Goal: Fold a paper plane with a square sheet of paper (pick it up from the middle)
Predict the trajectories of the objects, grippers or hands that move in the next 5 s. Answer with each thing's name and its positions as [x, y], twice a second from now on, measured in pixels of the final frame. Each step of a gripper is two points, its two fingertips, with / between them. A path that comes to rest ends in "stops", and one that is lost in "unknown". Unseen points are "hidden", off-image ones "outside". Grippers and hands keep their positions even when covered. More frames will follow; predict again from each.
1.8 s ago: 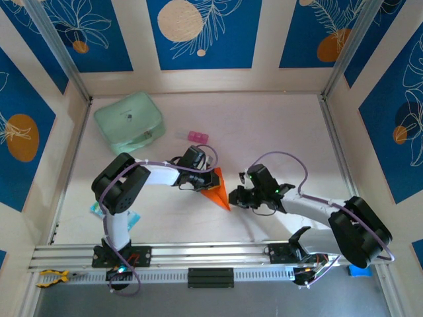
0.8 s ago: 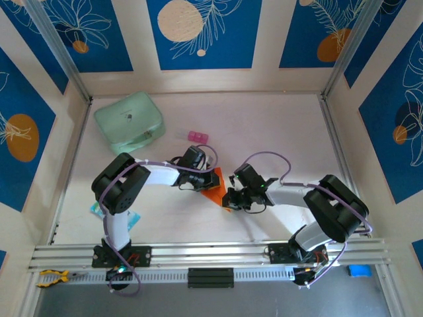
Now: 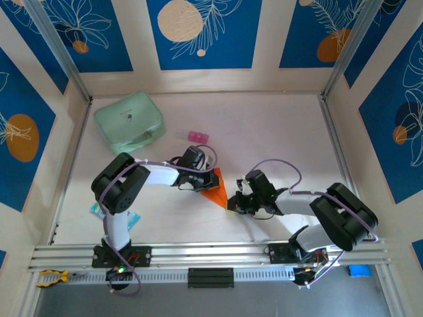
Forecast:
robot's left gripper: [218, 185]/[219, 185] [218, 185]/[219, 185] [218, 185]/[218, 184] [218, 185]/[218, 184] [217, 184]/[218, 184] [222, 190]/[222, 189] [219, 192]/[219, 192] [212, 184]/[212, 184] [211, 180]/[212, 179] [221, 185]/[223, 185] [209, 179]/[210, 178]
robot's right gripper: [227, 207]/[227, 208] [231, 211]/[231, 211] [224, 196]/[224, 196] [221, 198]/[221, 198] [222, 201]/[223, 201] stops

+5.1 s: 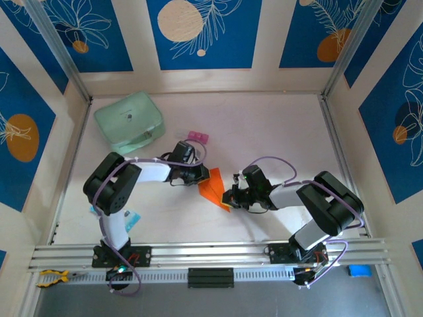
robot's left gripper: [207, 178]/[209, 177] [199, 173]/[201, 172] [194, 167]/[196, 166] [222, 184]/[224, 184] [219, 189]/[220, 188] [218, 189]/[219, 188] [218, 188]/[219, 188] [217, 188]/[218, 187] [217, 188]/[218, 187] [216, 188]/[218, 187] [218, 193]/[218, 193]
robot's right gripper: [222, 202]/[222, 202] [222, 202]/[222, 202] [222, 202]/[222, 202] [222, 202]/[222, 202] [224, 204]/[224, 204] [226, 204]/[226, 204] [225, 208]/[226, 208] [232, 213]/[232, 213] [221, 197]/[221, 197] [222, 202]/[222, 202] [222, 201]/[222, 202]

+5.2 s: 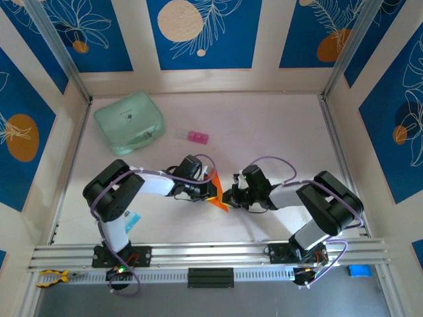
orange folded paper: [211, 188] [211, 188] [211, 188] [208, 185] [205, 182] [204, 183] [204, 183] [202, 182] [199, 176] stops
robot's left gripper: [217, 196]/[218, 196] [218, 196]/[219, 195] [218, 196]/[218, 196] [211, 188]/[212, 188] [210, 186]/[211, 186] [210, 187]/[211, 186] [207, 178]/[208, 177] [199, 174]/[201, 174] [194, 168]/[196, 167] stops
robot's right gripper: [222, 201]/[222, 202] [222, 201]/[222, 202] [222, 201]/[222, 202] [222, 201]/[222, 202] [224, 202]/[224, 202] [213, 196]/[214, 196] [213, 197]/[214, 197] [214, 197]/[214, 197] [214, 198]/[215, 198] [217, 200]/[217, 200] [203, 181]/[203, 181]

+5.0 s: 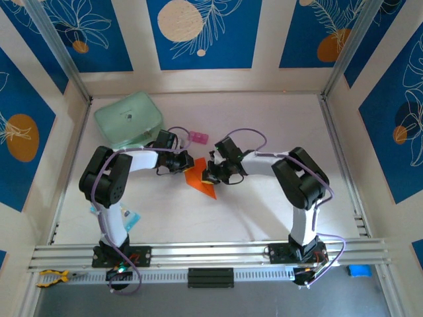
orange folded paper: [198, 176] [200, 180] [201, 183] [204, 189] [207, 191] stops
robot's left gripper: [192, 167]/[194, 166] [191, 167]/[193, 166] [189, 167]/[191, 166] [185, 165]/[186, 164] [196, 168]/[198, 168] [205, 181]/[207, 181] [204, 184]/[206, 184] stops
robot's right gripper: [203, 181]/[203, 181] [205, 188]/[206, 188] [207, 191]/[207, 191] [210, 198]/[210, 198] [224, 187]/[230, 190] [223, 205]/[230, 208] [222, 213]/[228, 217] [222, 214]/[227, 217] [221, 214]/[226, 217] stops

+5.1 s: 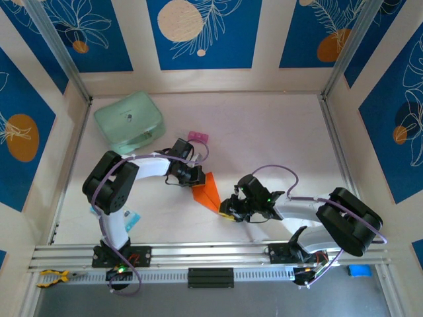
orange folded paper: [206, 192] [206, 192] [207, 191] [214, 179] [221, 167] [228, 169] [220, 183] [220, 184] [220, 184] [220, 183] [222, 187]
robot's left gripper: [203, 184]/[204, 184] [203, 184]/[204, 183] [203, 184]/[205, 183] [198, 172]/[204, 171] [188, 163]/[194, 162] [173, 160]/[182, 158] [162, 162]/[173, 159] [171, 165]/[180, 163] [183, 172]/[189, 170] [185, 173]/[190, 171] [193, 175]/[196, 173]
robot's right gripper: [220, 211]/[225, 215] [219, 209]/[223, 211] [220, 207]/[222, 208] [224, 200]/[224, 201] [232, 189]/[232, 188] [245, 183]/[246, 183] [226, 201]/[228, 198] [222, 190]/[228, 189] [220, 192]/[221, 193] [217, 196]/[219, 197] [215, 197]/[216, 198]

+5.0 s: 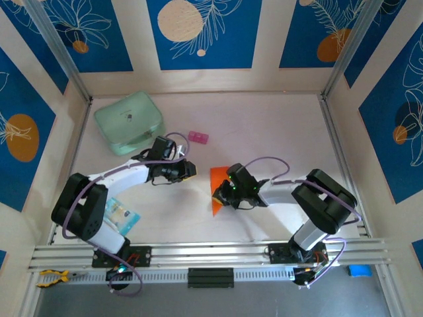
robot's left gripper: [192, 175]/[196, 173] [197, 177]/[201, 176] [209, 175]/[212, 173] [218, 181]/[221, 180] [216, 186]/[218, 186] stops
robot's right gripper: [215, 197]/[216, 198] [214, 193]/[218, 196] [235, 189]/[240, 192] [242, 194]/[246, 196] [239, 190]/[244, 194] [231, 191]/[237, 196] [230, 189]/[235, 194] [229, 183]/[234, 188] [229, 180]/[233, 184] [228, 180]/[232, 184] [227, 179]/[230, 182]

